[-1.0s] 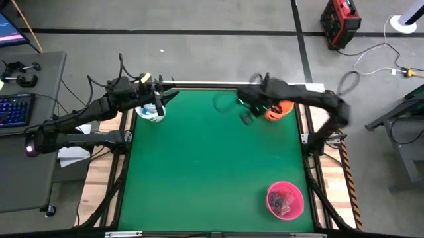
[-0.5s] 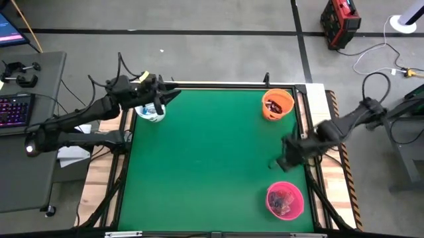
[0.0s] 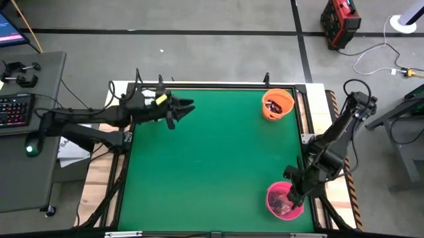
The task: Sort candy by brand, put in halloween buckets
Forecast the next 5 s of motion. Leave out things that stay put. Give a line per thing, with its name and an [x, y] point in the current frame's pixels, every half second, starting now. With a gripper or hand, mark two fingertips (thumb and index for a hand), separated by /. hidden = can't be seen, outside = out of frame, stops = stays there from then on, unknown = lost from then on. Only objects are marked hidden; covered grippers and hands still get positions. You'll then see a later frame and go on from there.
robot's left gripper: [194, 101]/[195, 106] [192, 106]/[194, 111] [190, 98]/[190, 104] [178, 121]/[178, 122] [173, 124]/[173, 124] [174, 125]/[174, 125] [174, 127]/[174, 127] [174, 131]/[174, 131] [169, 131]/[169, 131] [166, 127]/[166, 127] [166, 127]/[166, 127]
robot's right gripper: [290, 200]/[290, 200] [289, 205]/[292, 200] [269, 181]/[272, 175] [266, 141]/[266, 141] [279, 137]/[279, 137] [270, 140]/[270, 140] [262, 133]/[262, 133] [260, 137]/[260, 137] [261, 137]/[261, 137] [270, 133]/[270, 133] [269, 136]/[269, 136]

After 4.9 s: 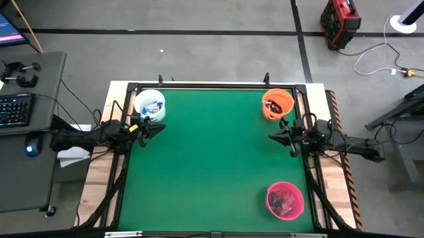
human hand: outside outside outside outside outside outside outside outside outside [15, 169]/[33, 153] [18, 159]/[32, 146]
robot's left gripper: [166, 127]/[166, 127] [166, 127]/[166, 127] [167, 136]/[167, 136] [167, 140]/[167, 140] stops

